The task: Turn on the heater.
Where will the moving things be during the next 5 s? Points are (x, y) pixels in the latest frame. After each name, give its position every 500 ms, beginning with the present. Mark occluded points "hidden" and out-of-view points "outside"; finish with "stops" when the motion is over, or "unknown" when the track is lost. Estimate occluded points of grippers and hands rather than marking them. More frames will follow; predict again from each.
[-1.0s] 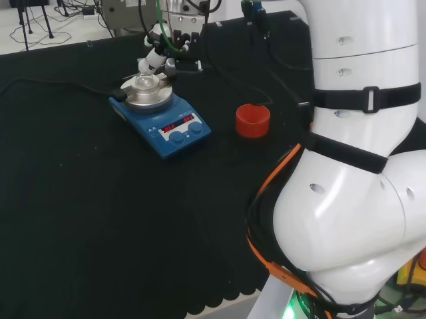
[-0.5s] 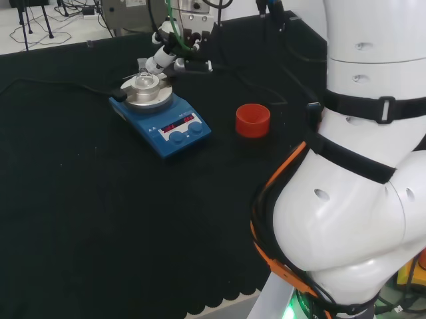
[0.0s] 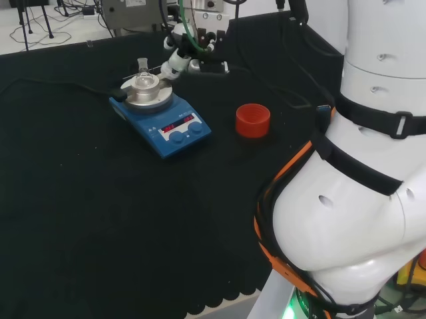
robot's hand: (174, 69) (194, 95) (201, 116) (198, 125) (194, 127) (194, 131) (193, 135) (192, 136) stops

